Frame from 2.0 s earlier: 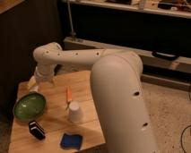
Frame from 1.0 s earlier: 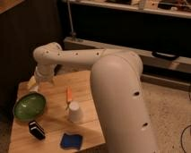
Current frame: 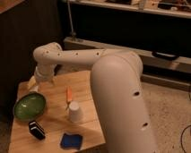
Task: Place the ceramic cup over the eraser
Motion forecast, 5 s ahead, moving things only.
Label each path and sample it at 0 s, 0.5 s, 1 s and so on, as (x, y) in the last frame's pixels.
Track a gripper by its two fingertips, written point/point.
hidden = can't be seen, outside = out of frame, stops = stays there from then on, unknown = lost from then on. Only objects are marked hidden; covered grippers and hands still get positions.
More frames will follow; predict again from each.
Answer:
robot's right gripper: (29, 89)/(51, 84) (29, 89)/(51, 84) (29, 89)/(51, 84) (29, 89)/(52, 83) (44, 86)/(65, 80) (59, 88)/(78, 80) (59, 88)/(77, 80) (70, 86)/(76, 74) (86, 84)/(80, 70) (82, 89)/(79, 72) (89, 98)/(90, 79)

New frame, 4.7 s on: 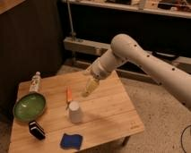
robot's right gripper: (83, 93)/(82, 74) (92, 101)/(94, 81) (88, 108)/(89, 87) (86, 112)/(88, 93) (86, 112)/(88, 93) (80, 110)/(85, 89) (77, 107)/(81, 87) (76, 110)/(79, 91) (72, 116)/(74, 96) (71, 119)/(72, 99) (69, 116)/(70, 105)

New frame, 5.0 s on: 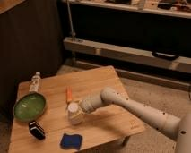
white ceramic cup: (75, 114) (76, 110) (74, 101) (59, 93) (44, 101) (38, 106) (32, 113) (27, 118) (28, 121) (32, 122) (33, 126)
robot's right gripper: (69, 116)/(70, 105) (71, 109)/(71, 107) (69, 96)/(69, 95) (51, 90)/(51, 89) (36, 99)/(36, 98) (29, 106)/(29, 105) (23, 114)/(22, 112) (16, 119)/(15, 118) (18, 122)/(17, 121) (23, 124)/(22, 122) (26, 133)/(19, 124)

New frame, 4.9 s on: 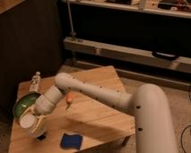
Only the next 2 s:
white ceramic cup: (33, 126) (32, 128) (33, 130) (35, 132) (36, 133)
robot's right gripper: (25, 131)/(20, 124) (30, 139)/(14, 121) (31, 140)/(14, 121) (32, 139)/(16, 120) (33, 138)/(18, 119)

